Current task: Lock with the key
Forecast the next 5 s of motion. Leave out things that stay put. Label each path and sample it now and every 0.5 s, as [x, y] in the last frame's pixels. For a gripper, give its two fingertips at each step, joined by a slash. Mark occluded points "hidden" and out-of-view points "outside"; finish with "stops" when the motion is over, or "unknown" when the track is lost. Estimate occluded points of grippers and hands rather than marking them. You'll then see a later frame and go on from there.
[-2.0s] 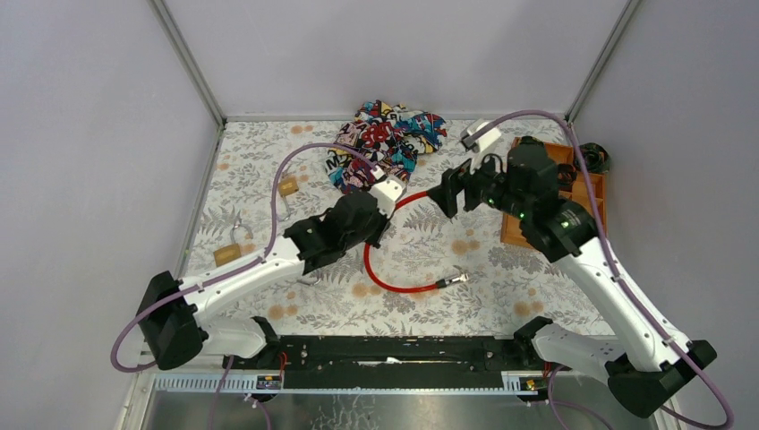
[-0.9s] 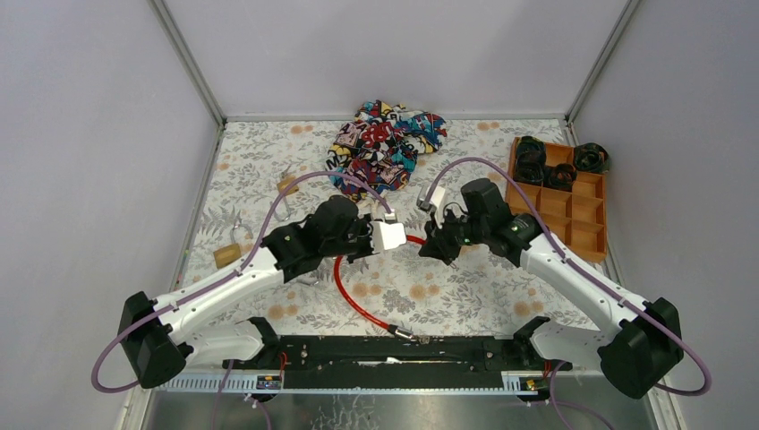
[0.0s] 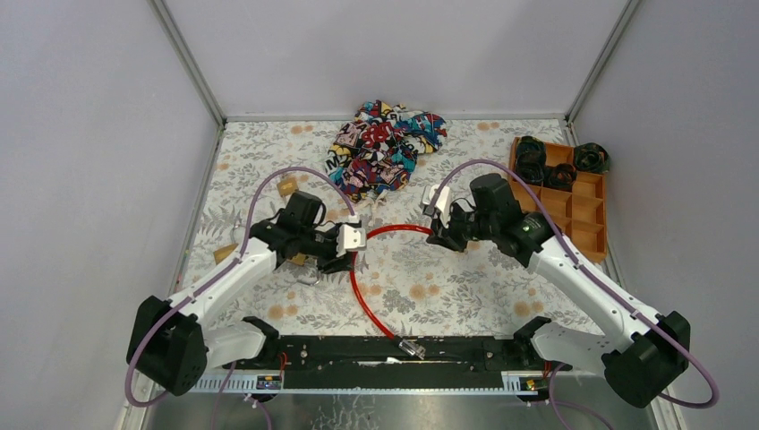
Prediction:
red cable lock: [390, 286] [391, 284] [387, 254] [380, 226] [376, 221] [380, 221] [379, 216] stops
small silver key: [422, 354] [423, 353] [428, 316] hidden [425, 236] stops
robot's left gripper: [356, 253]/[356, 269] [363, 264]/[362, 280] [369, 264]/[369, 267] [349, 213]/[352, 213] [350, 225]/[353, 225] [357, 231]/[359, 235] [355, 221]/[358, 223] [351, 227]/[354, 229] [350, 224]/[352, 227] [351, 222]/[354, 225] [357, 212]/[364, 221]
robot's right gripper: [428, 239]/[429, 236] [427, 233]/[428, 229] [426, 229]/[427, 225] [396, 211]/[398, 209] [398, 211]/[400, 208] [405, 212]/[407, 209] [401, 204]/[404, 202] [396, 207]/[398, 204] stops

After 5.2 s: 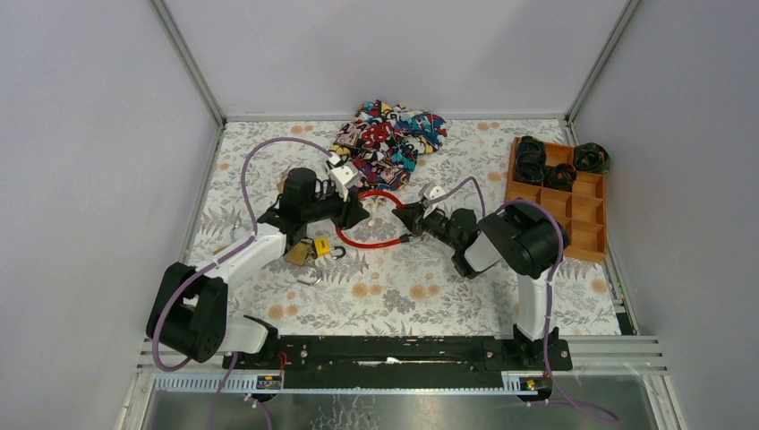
red cable lock: [374, 220] [377, 225] [373, 231] [370, 235] [369, 235] [367, 236] [369, 233] [370, 227] [373, 226] [378, 223] [381, 223]
small silver key: [422, 236] hidden hidden hidden hidden [410, 248] [410, 250] [409, 253] [408, 253] [412, 259] [415, 260]
robot's left gripper: [365, 204]/[372, 213] [379, 205]/[381, 208] [371, 217]/[371, 221] [368, 227]/[368, 231] [372, 221]/[372, 226] [382, 228]/[384, 240] [381, 207]/[388, 238] [375, 213]/[377, 240] [391, 244]/[387, 273] [402, 238]/[400, 255] [405, 237]/[401, 254]
robot's right gripper: [393, 210]/[395, 207] [394, 218]/[396, 215] [391, 238]/[399, 225] [387, 236]/[397, 216] [389, 231]/[390, 230] [390, 234]/[391, 232] [390, 231]/[391, 229] [389, 231]/[391, 229] [390, 233]/[391, 231] [394, 235]/[395, 233] [399, 238]/[400, 236]

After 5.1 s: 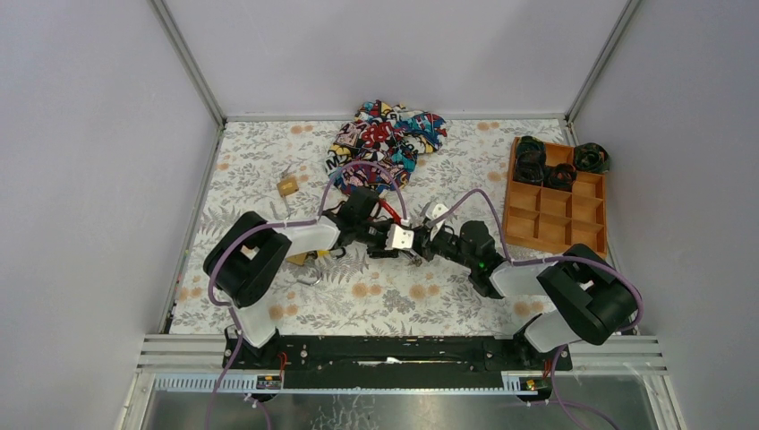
red cable lock: [382, 223] [382, 218] [380, 215] [373, 215] [366, 215] [365, 215] [365, 215] [364, 215] [363, 212] stops
small silver key: [415, 260] [414, 257] [411, 256] [405, 256] [402, 257] [401, 257] [400, 257] stops
robot's left gripper: [404, 239]/[401, 257] [406, 239]/[416, 255] [413, 236]/[416, 240] [404, 236]/[407, 239] [396, 234]/[399, 236] [395, 234]/[398, 237] [395, 234]/[398, 237] [395, 233]/[398, 236] [395, 231]/[398, 234] stops
robot's right gripper: [401, 236]/[402, 234] [403, 228]/[405, 227] [402, 229]/[404, 227] [399, 238]/[417, 222] [407, 251]/[419, 253] [405, 256]/[413, 261] [399, 259]/[403, 263] [401, 261]/[401, 261] [400, 258]/[400, 258] [399, 254]/[399, 254] [398, 251]/[398, 251]

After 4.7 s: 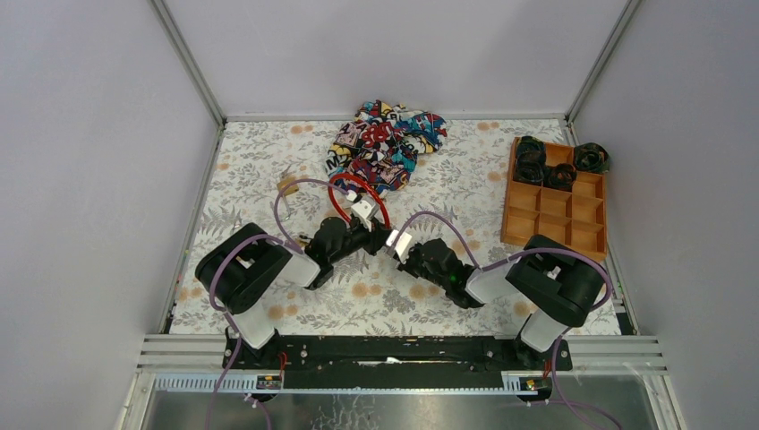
red cable lock: [361, 208] [358, 210] [354, 213] [349, 216] [348, 217] [341, 211] [329, 172] [324, 162] stops
small silver key: [396, 254] [394, 254] [391, 253] [387, 252] [385, 253] [380, 248] [379, 213] [375, 205] stops
robot's left gripper: [393, 228]/[397, 230] [391, 228]/[394, 231] [387, 231]/[391, 234] [377, 231]/[380, 234] [376, 233]/[379, 236] [370, 225]/[373, 228] [368, 192]/[372, 195] [365, 183]/[370, 186] [365, 187]/[370, 190] [366, 187]/[370, 190] [361, 180]/[366, 183]
robot's right gripper: [398, 252]/[398, 252] [398, 252]/[398, 252] [397, 257]/[397, 257] [391, 259]/[391, 259] [391, 262]/[391, 262] [396, 283]/[403, 276] [394, 242]/[413, 224] [376, 213]/[393, 184] [373, 217]/[382, 200] [372, 211]/[375, 207] [380, 208]/[381, 207]

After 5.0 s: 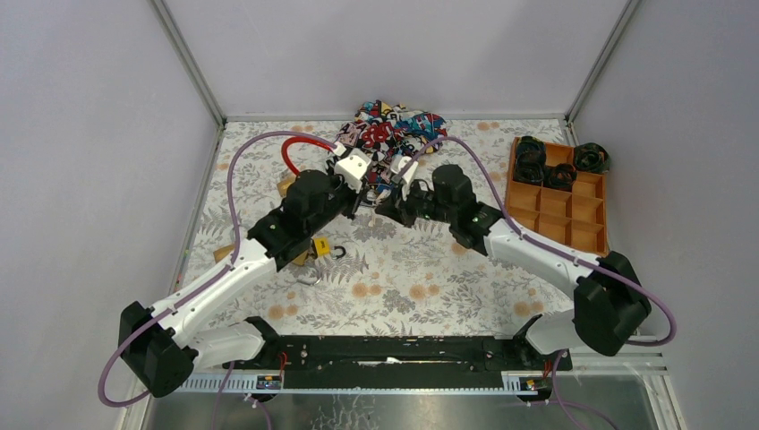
red cable lock: [323, 167] [331, 182] [336, 193] [327, 184] [319, 173] [315, 172] [309, 177] [323, 153] [326, 132] [322, 116] [318, 108]
small silver key: [375, 205] [385, 211] [389, 214] hidden [359, 214] hidden hidden hidden hidden hidden hidden
robot's left gripper: [361, 181]/[365, 184] [373, 196]/[377, 200] [376, 202]/[380, 206] [344, 220]/[347, 224] [352, 191]/[357, 194] [352, 189]/[357, 193] [342, 181]/[366, 196] [338, 189]/[355, 208] [348, 194]/[366, 214] [355, 148]/[359, 171] [367, 125]/[367, 144]
robot's right gripper: [379, 208]/[380, 207] [388, 217]/[389, 215] [400, 213]/[402, 212] [420, 192]/[420, 192] [359, 232]/[377, 210] [345, 212]/[354, 200] [346, 210]/[350, 203] [370, 178]/[375, 172] [375, 170]/[378, 163] [379, 151]/[381, 142] [379, 150]/[381, 141]

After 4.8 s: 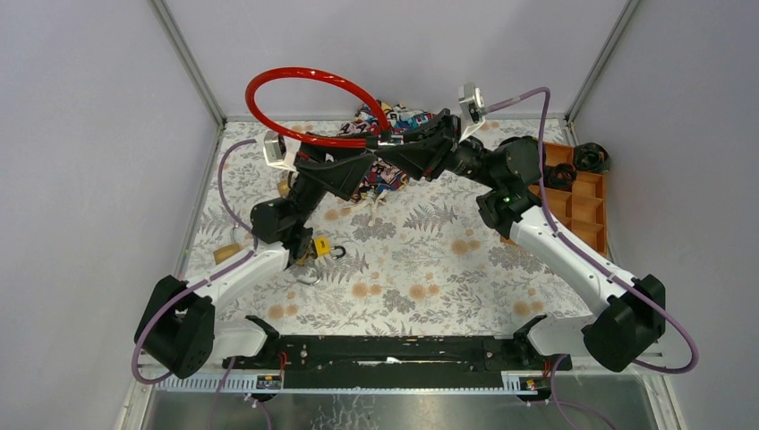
red cable lock: [319, 108] [318, 108] [310, 110] [318, 128] [332, 144] [339, 146] [343, 147] [358, 148] [354, 155] [372, 200] [421, 259]
small silver key: hidden hidden [404, 141] [398, 157] [394, 174] [392, 181] [391, 183] [407, 195] [426, 214] [441, 227] [463, 246]
robot's left gripper: [367, 129]/[367, 148] [367, 126]/[362, 142] [362, 125]/[361, 128] [348, 137]/[349, 142] [362, 155]/[365, 160] [362, 157]/[364, 162] [364, 159]/[367, 164] [372, 166]/[375, 169] [325, 125]/[328, 128] [362, 179]/[365, 181] [406, 253]/[409, 254]
robot's right gripper: [379, 150]/[381, 141] [376, 152]/[377, 143] [372, 161]/[375, 140] [426, 162]/[436, 123] [398, 180]/[401, 147] [387, 191]/[388, 171] [386, 190]/[386, 188] [402, 196]/[402, 192] [426, 219]/[426, 217] [438, 228]/[440, 227] [462, 241]/[464, 241]

